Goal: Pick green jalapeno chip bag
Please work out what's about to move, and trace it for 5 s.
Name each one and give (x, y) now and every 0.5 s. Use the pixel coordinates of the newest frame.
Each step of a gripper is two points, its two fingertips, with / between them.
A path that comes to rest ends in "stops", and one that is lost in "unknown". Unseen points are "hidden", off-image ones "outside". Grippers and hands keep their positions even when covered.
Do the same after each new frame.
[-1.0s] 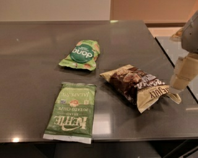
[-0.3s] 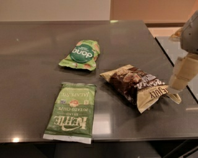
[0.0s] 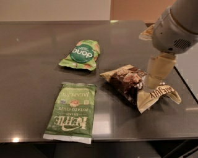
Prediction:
green Kettle jalapeno chip bag: (72, 112) (72, 112) (72, 112) (72, 112) (72, 112) (72, 112) (72, 112) (72, 112) (72, 112) (74, 107) (76, 102)
robot gripper: (148, 90)/(140, 37) (122, 96)/(113, 40) (101, 106)/(92, 48) (90, 121)/(73, 66) (87, 131)/(62, 83) (92, 129)/(65, 85) (98, 123)/(68, 85) (99, 121)/(70, 83) (98, 120)/(71, 83) (92, 113)/(74, 89) (85, 106)/(77, 94)

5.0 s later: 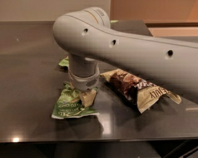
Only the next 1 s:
green Kettle jalapeno chip bag: (76, 102) (81, 95) (87, 90)
robot gripper: (85, 106)/(77, 94) (88, 100)/(83, 92) (94, 94)/(89, 88)

